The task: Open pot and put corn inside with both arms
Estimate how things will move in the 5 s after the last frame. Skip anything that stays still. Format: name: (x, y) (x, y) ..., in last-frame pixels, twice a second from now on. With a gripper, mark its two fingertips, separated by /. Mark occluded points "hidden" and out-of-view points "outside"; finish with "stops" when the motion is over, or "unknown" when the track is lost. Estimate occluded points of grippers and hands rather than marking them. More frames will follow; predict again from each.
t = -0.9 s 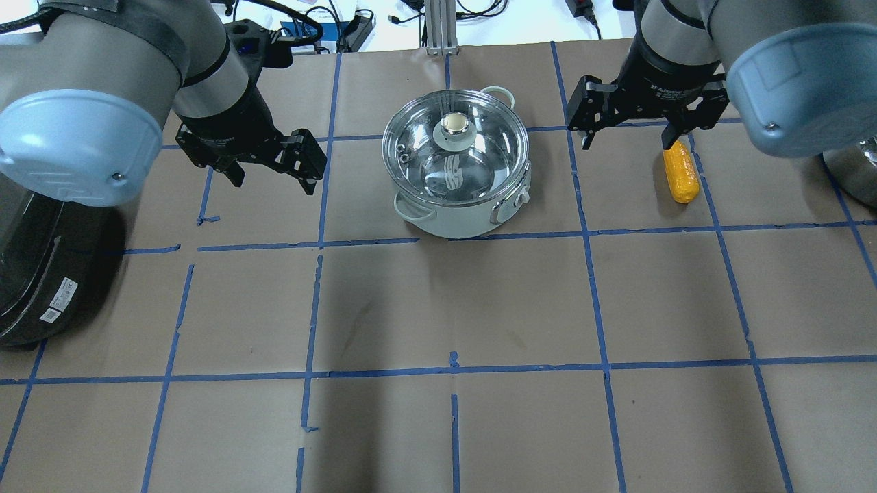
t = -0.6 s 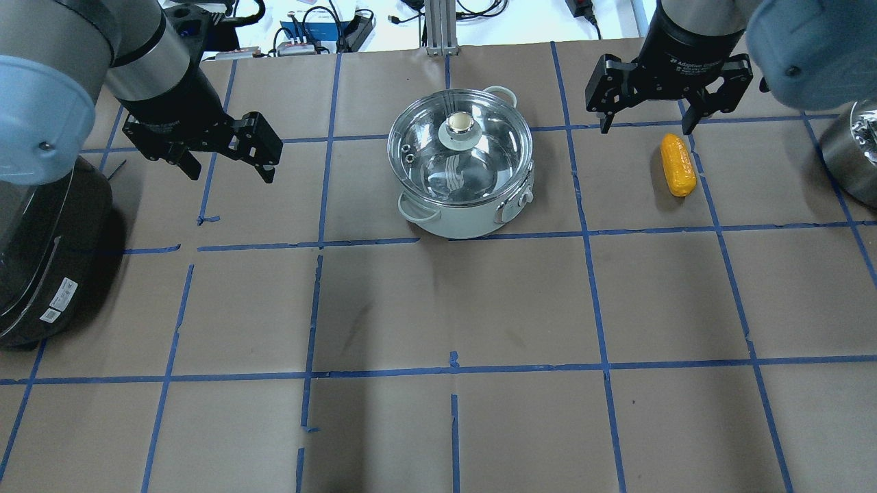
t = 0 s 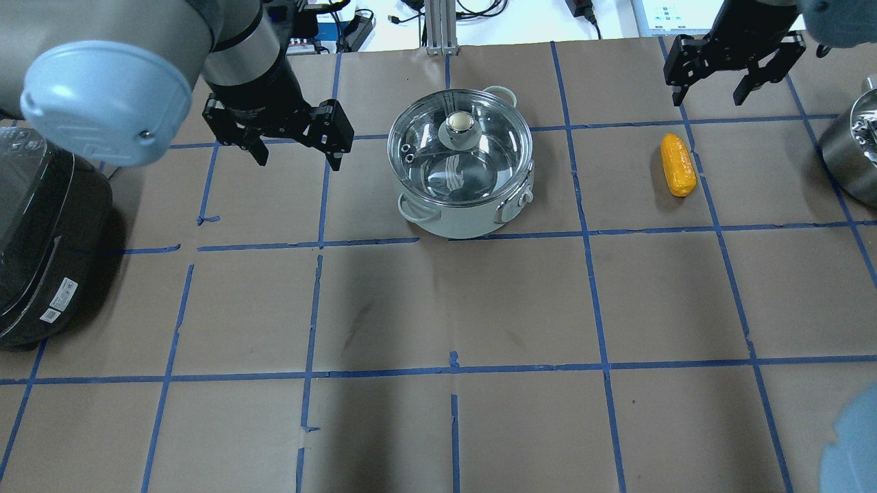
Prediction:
glass pot lid: (460, 147) (460, 147) (460, 147) (460, 147) (460, 147) (460, 140) (373, 114) (302, 145) (265, 174) (266, 181) (268, 184)
yellow corn cob: (677, 164) (677, 164) (677, 164) (681, 161) (661, 127) (630, 121) (588, 117) (512, 125) (465, 141) (466, 160) (466, 163)
robot's left gripper: (269, 160)/(336, 164) (301, 121)/(364, 120) (401, 112)/(458, 109) (428, 123)/(481, 118) (445, 130)/(482, 127) (447, 124)/(476, 122) (362, 92)/(394, 91) (268, 123)/(297, 122) (246, 166)/(270, 166) (251, 169)/(274, 170) (251, 171)/(275, 172)
robot's right gripper: (677, 103)/(734, 102) (669, 139)/(710, 136) (664, 169)/(699, 168) (672, 167)/(691, 166) (644, 128)/(666, 125) (606, 120)/(629, 117) (576, 117)/(599, 115) (484, 115)/(506, 115) (455, 139)/(476, 139) (457, 162)/(477, 161) (456, 165)/(479, 164)

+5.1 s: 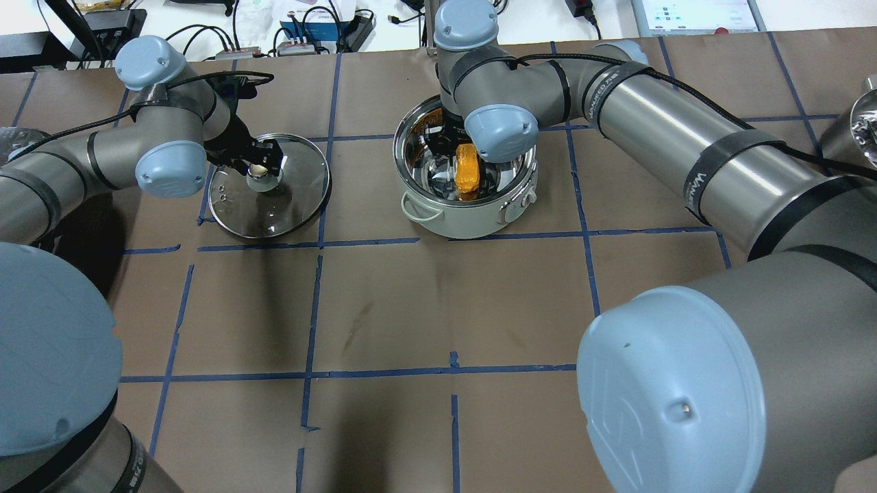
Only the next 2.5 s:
robot's left gripper: (249, 171)/(276, 171) (228, 165)/(274, 164) (221, 156)/(279, 155) (237, 155)/(299, 158) (230, 163)/(293, 167) (212, 175)/(278, 181)
robot's right gripper: (455, 162)/(480, 161) (459, 134)/(506, 132) (550, 135)/(606, 136) (581, 157)/(652, 159) (576, 151)/(654, 154) (576, 150)/(653, 152)

